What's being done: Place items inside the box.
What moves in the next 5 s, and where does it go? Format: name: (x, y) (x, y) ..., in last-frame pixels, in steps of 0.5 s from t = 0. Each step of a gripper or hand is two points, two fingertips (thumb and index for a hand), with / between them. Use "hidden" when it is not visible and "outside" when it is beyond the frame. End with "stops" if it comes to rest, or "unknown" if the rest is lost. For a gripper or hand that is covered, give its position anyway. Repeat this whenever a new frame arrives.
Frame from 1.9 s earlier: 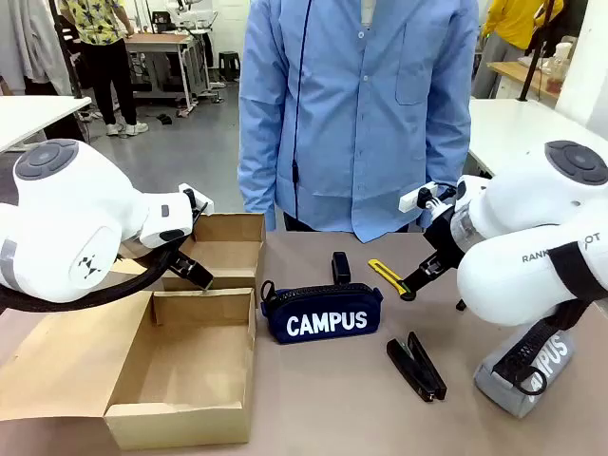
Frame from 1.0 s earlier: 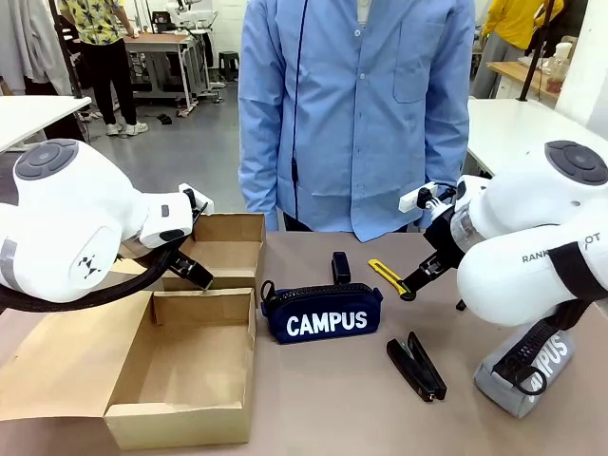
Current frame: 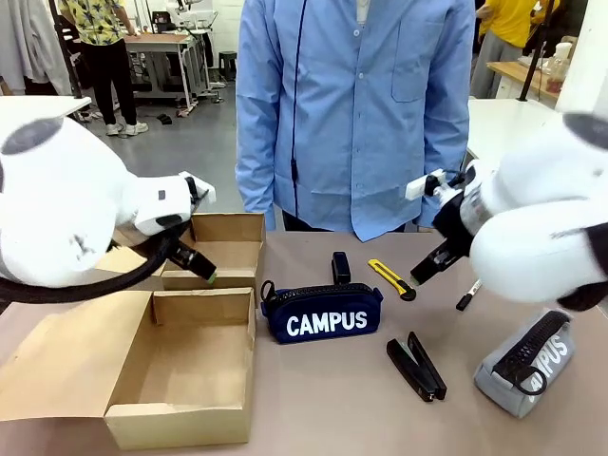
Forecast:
white marker with black cap: (471, 292) (471, 292) (471, 292) (471, 292) (471, 292) (464, 283) (427, 238) (390, 194) (293, 182) (202, 256) (198, 257)
hand on the left: outside outside outside outside outside outside outside (332, 187)/(326, 199) (296, 179)/(297, 193) (204, 248)/(183, 264) (285, 192)/(280, 199)
hand on the right: outside outside outside outside (422, 227)/(430, 234) (449, 277)/(463, 286) (417, 234)/(417, 243) (386, 190)/(371, 200) (339, 179)/(333, 195) (401, 233)/(407, 240) (389, 235)/(396, 243)
robot's left gripper: (213, 275)/(180, 256) (77, 213)/(72, 223) outside outside outside stops
robot's right gripper: (449, 257)/(415, 277) outside/(597, 191) outside outside outside outside outside outside (598, 270)/(563, 242) (500, 314)/(456, 300) (480, 346)/(435, 342)

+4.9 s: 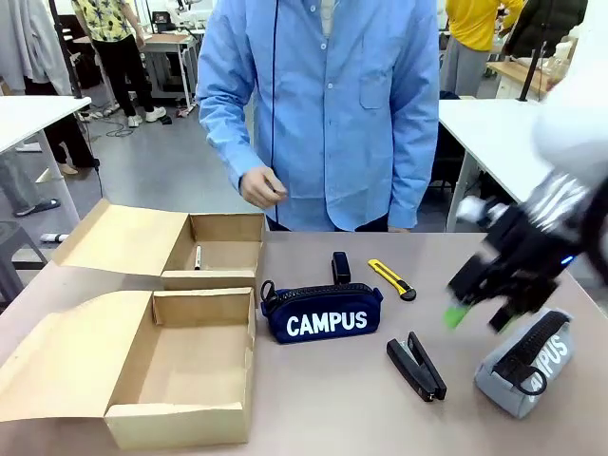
navy CAMPUS pencil case: (322, 313) (322, 313) (322, 313) (322, 313) (322, 313) (322, 313) (322, 314) (288, 289) (246, 257) (212, 234) (214, 245)
large black stapler: (417, 367) (417, 367) (417, 367) (417, 367) (421, 367) (432, 357) (473, 307) (480, 300) (479, 306) (461, 310) (377, 313)
hand on the left: (285, 192)/(280, 199) outside outside outside outside (325, 223)/(319, 236) (338, 292)/(325, 305) (303, 279)/(285, 286) (257, 245)/(234, 247) (219, 222)/(193, 220) (219, 243)/(194, 244)
hand on the right: (389, 235)/(396, 243) (389, 235)/(396, 243) outside outside outside outside (411, 233)/(418, 241) outside outside outside outside
robot's right gripper: (498, 323)/(454, 313) (449, 392)/(406, 399) (447, 375)/(403, 382) (424, 367)/(393, 373) (417, 369)/(409, 370) (427, 366)/(407, 370) (462, 306)/(439, 299) (471, 312)/(445, 302) (432, 314)/(409, 304) (473, 314)/(447, 305) (396, 324)/(374, 314)

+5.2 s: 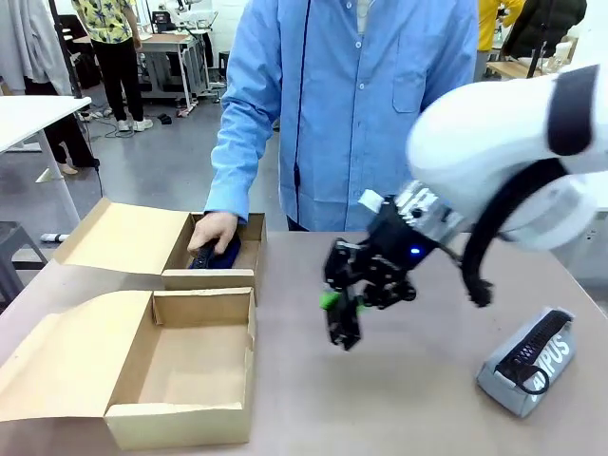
large black stapler: (343, 313) (297, 317) (254, 324) (216, 344) (198, 362) (194, 371) stops
small dark stapler: hidden hidden (341, 274) (341, 274) (341, 274) (341, 274) (341, 274) hidden hidden hidden (324, 269)
hand on the left: (219, 252)/(194, 254) (220, 254)/(194, 256) (265, 198)/(255, 207) outside outside outside outside outside outside outside (342, 260)/(330, 271)
robot's right gripper: (353, 318)/(332, 308) (299, 319)/(278, 309) (259, 324)/(236, 316) (207, 357)/(182, 354) (216, 346)/(181, 342) (229, 340)/(174, 332) (236, 341)/(179, 330) (381, 339)/(320, 345) (396, 325)/(335, 327) outside outside

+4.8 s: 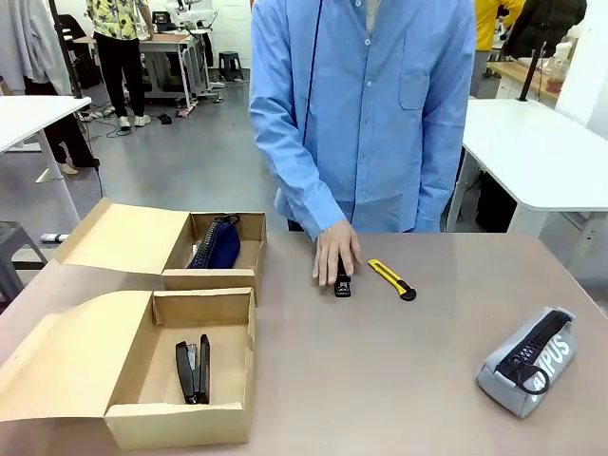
small dark stapler: (341, 274) (299, 262) (257, 250) (242, 247) (244, 251) (245, 253) stops
hand on the left: (361, 263)/(350, 274) (315, 254)/(301, 268) (268, 245)/(252, 263) (250, 243)/(234, 260) (251, 245)/(235, 260) (251, 246)/(236, 260) outside outside outside outside outside
hand on the right: outside outside outside outside outside outside outside outside outside (373, 226)/(380, 232) (382, 253)/(391, 256)
robot's right gripper: outside outside outside outside outside (601, 377)/outside (601, 368)/outside (557, 283)/(589, 316) (546, 281)/(580, 314) (518, 320)/(555, 349) (499, 344)/(538, 375)

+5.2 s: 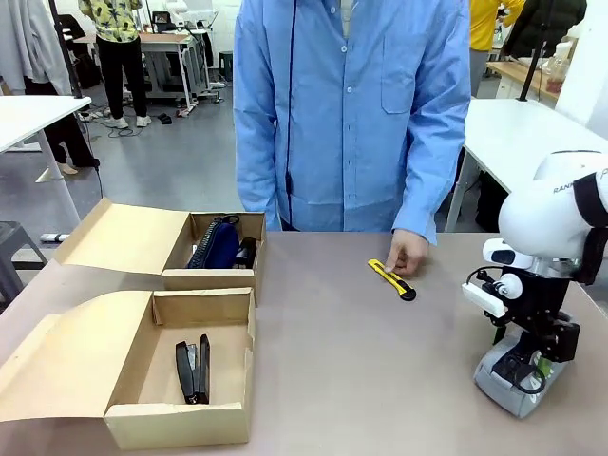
yellow utility knife: (392, 279) (393, 268) (358, 201) (309, 185) (226, 226) (226, 245) (227, 255) hidden hidden hidden hidden
gray CAMPUS pencil case: (524, 365) (529, 371) (542, 365) (561, 335) (520, 277) (501, 290) (402, 305) (329, 317) (255, 329) (220, 340) (209, 351)
hand on the left: outside outside (326, 194)/(323, 208) (316, 182)/(321, 199) (231, 221)/(213, 226) (234, 244)/(219, 254) (237, 246)/(222, 261) outside outside outside outside
hand on the right: (388, 271)/(399, 272) (388, 274)/(402, 269) (351, 199)/(359, 210) (342, 193)/(350, 205) (385, 230)/(392, 234) outside outside outside outside outside outside
robot's right gripper: (502, 351)/(533, 374) (517, 361)/(539, 375) (540, 362)/(546, 366) (569, 340)/(570, 343) (506, 278)/(504, 280) (487, 289)/(485, 290) (399, 303)/(396, 303) (253, 315)/(249, 313) (231, 322)/(227, 321) (200, 315)/(196, 313) (202, 339)/(198, 338)

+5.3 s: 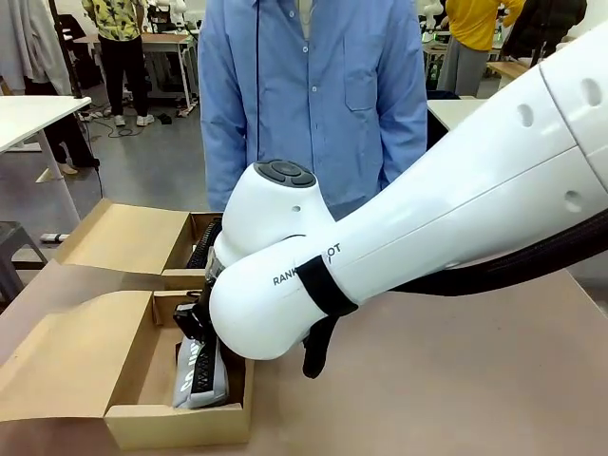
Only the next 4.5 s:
cardboard box with hinged lid: (174, 247) (174, 247) (174, 247) (174, 247) (174, 245) (188, 238) (208, 240) (213, 250) stops
hand on the left: outside outside outside (207, 194)/(205, 207) (183, 185)/(186, 201) (169, 150)/(171, 176) (220, 158)/(209, 173) (258, 200)/(247, 204) (263, 212)/(258, 218) (244, 207)/(247, 215)
hand on the right: outside outside outside (209, 192)/(202, 210) (160, 209)/(153, 238) (133, 195)/(118, 237) (203, 200)/(195, 229) (242, 242)/(248, 257) (250, 257)/(260, 266) (294, 230)/(301, 237)
robot's right gripper: (206, 354)/(202, 353) (226, 360)/(178, 347) (213, 356)/(172, 344) (237, 338)/(175, 322) (255, 369)/(184, 363) (301, 340)/(232, 310) (574, 265)/(535, 188) outside outside outside

